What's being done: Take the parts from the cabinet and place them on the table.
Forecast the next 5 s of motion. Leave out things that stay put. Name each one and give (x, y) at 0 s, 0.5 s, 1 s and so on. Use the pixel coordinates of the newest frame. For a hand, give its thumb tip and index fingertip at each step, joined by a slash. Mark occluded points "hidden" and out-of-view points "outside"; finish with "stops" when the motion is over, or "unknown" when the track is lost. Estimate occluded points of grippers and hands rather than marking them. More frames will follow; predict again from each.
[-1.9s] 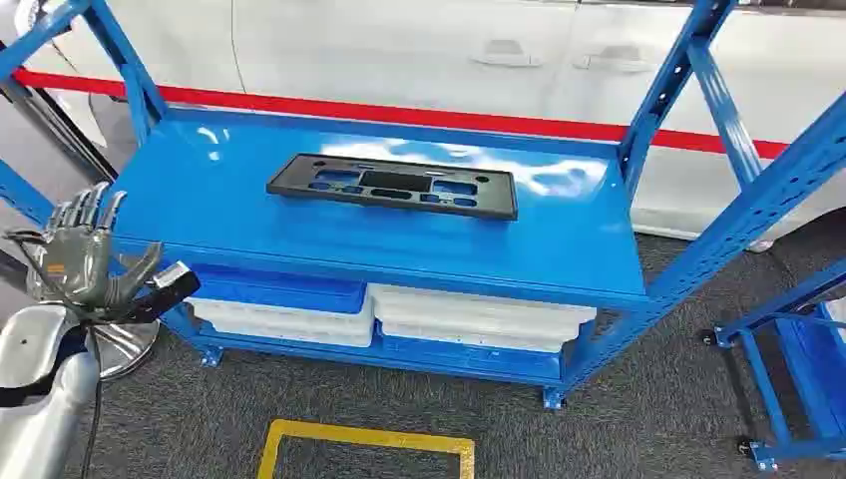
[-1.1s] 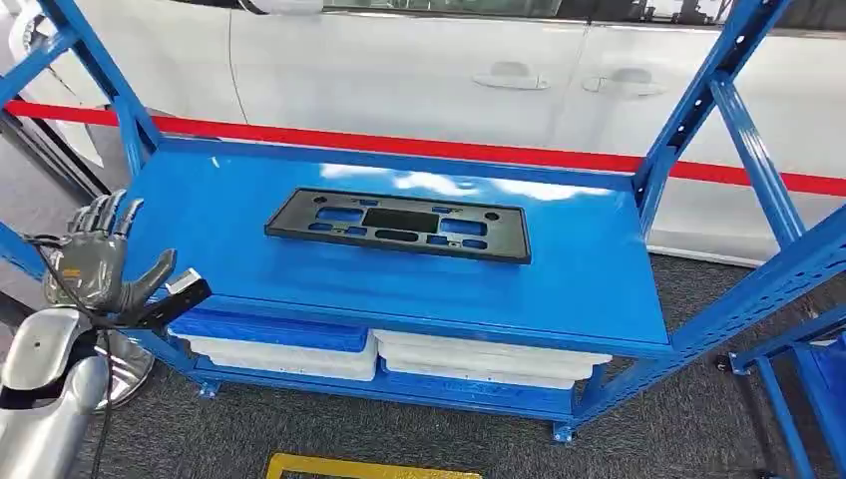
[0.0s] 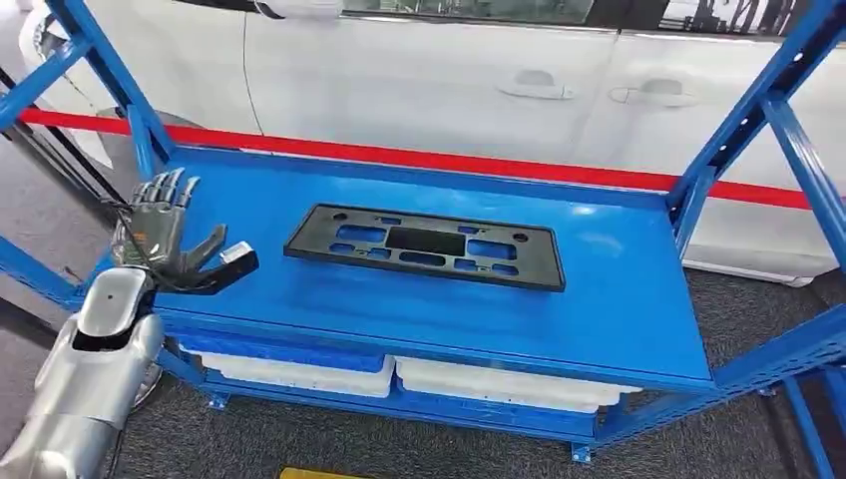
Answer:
black license plate holder: (426, 246) (414, 250) (369, 257) (383, 255) (383, 255) (383, 255) (381, 255) (370, 254) (321, 250) (313, 250) (308, 258)
left robot hand: (223, 228)/(197, 179) (254, 234)/(231, 179) (296, 254)/(284, 192) (300, 264)/(301, 202) (296, 268)/(303, 207) (314, 279)/(324, 212) (335, 289)/(339, 220) (296, 287)/(304, 237) (260, 267)/(260, 234) (252, 267)/(256, 238) (242, 270)/(248, 247)

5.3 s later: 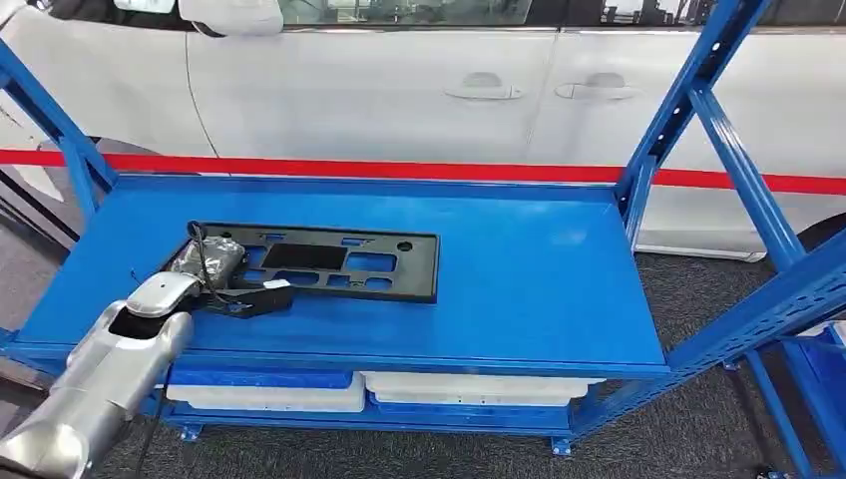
black license plate holder: (304, 262) (304, 261) (305, 259) (315, 249) (334, 229) (339, 244) (344, 259) (348, 267) (345, 272) (338, 277) (325, 290)
left robot hand: (235, 271)/(243, 253) (235, 274)/(243, 255) (236, 273)/(244, 254) (240, 264)/(248, 242) (240, 252)/(247, 221) (245, 267)/(254, 238) (250, 281)/(260, 256) (250, 289)/(260, 263) (245, 294)/(255, 266) (240, 298)/(250, 270) (233, 307)/(243, 282)

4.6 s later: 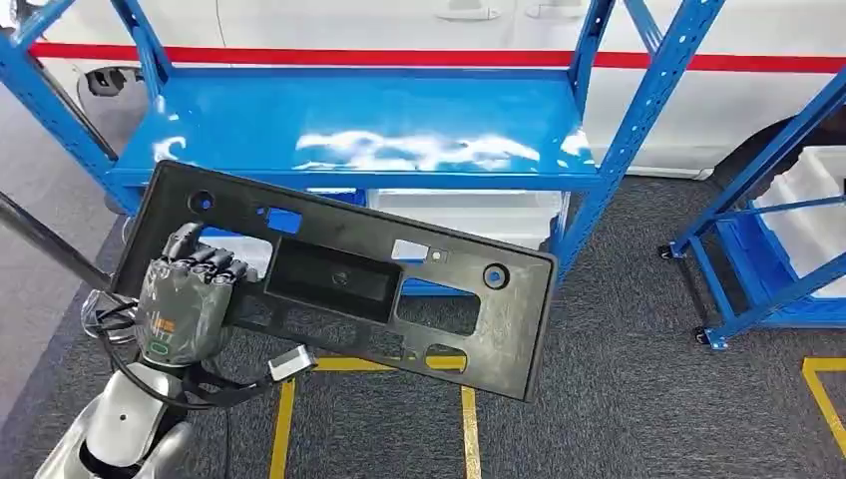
black license plate holder: (336, 279) (323, 292) (275, 310) (219, 326) (225, 329) (226, 331) (225, 331) (199, 332) (191, 334) (215, 323) (238, 316)
left robot hand: (238, 299)/(249, 271) (231, 309)/(241, 284) (192, 333)/(199, 310) (143, 361)/(145, 337) (147, 363)/(150, 338) (148, 365)/(152, 341) (147, 364)/(151, 340) (119, 369)/(122, 344) (112, 369)/(116, 344) (137, 356)/(143, 332) (161, 348)/(167, 324)

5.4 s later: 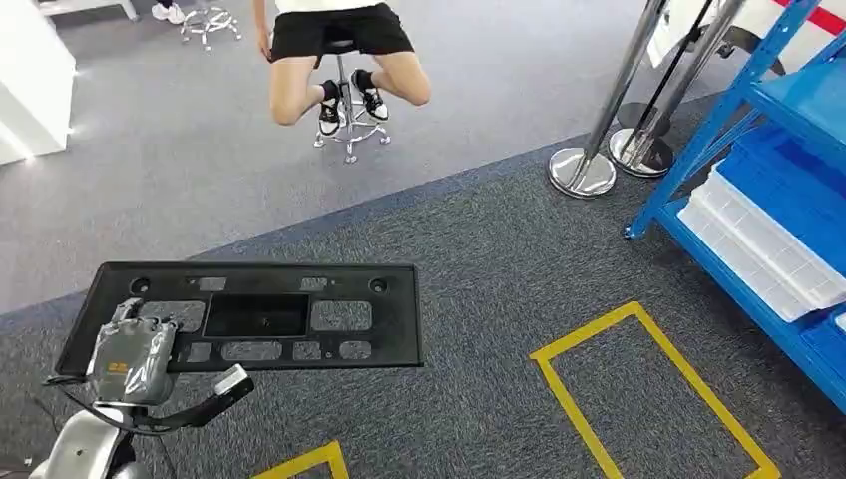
black license plate holder: (249, 318) (251, 324) (251, 324) (249, 324) (245, 320) (238, 297) (237, 296) (237, 292) (238, 286) (242, 279) (265, 282)
left robot hand: (172, 348)/(178, 324) (176, 353)/(182, 329) (174, 355)/(181, 332) (172, 356)/(178, 332) (166, 354)/(173, 330) (155, 332)/(161, 307) (153, 332)/(159, 307) (152, 329)/(158, 304) (150, 327)/(157, 300) (151, 324)/(158, 297) (167, 324)/(175, 296)

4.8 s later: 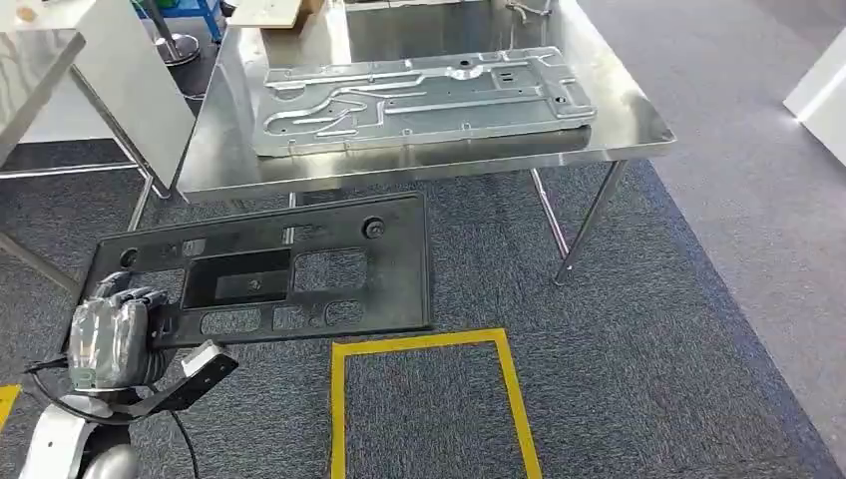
black license plate holder: (249, 277) (291, 290) (306, 312) (317, 324) (318, 325) (322, 329) (341, 347) (352, 341) (355, 342) (361, 345) (357, 339)
left robot hand: (156, 323)/(163, 295) (184, 326)/(193, 298) (197, 335)/(208, 305) (206, 340)/(217, 311) (203, 339)/(214, 310) (206, 341)/(217, 312) (218, 349)/(230, 319) (227, 345)/(239, 315) (229, 345)/(241, 315) (236, 346)/(248, 317) (239, 343)/(252, 309)

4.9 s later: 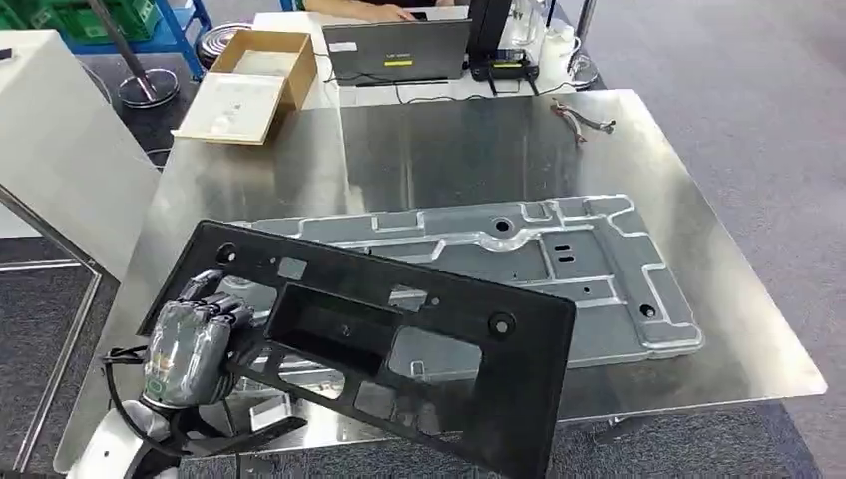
black license plate holder: (357, 340) (358, 335) (360, 331) (373, 335) (383, 318) (406, 323) (398, 293) (392, 269) (386, 244) (382, 209) (389, 181)
left robot hand: (238, 343)/(250, 312) (246, 345)/(259, 298) (254, 347)/(268, 284) (274, 355)/(268, 269) (288, 347)/(271, 274) (291, 341)/(270, 270) stops

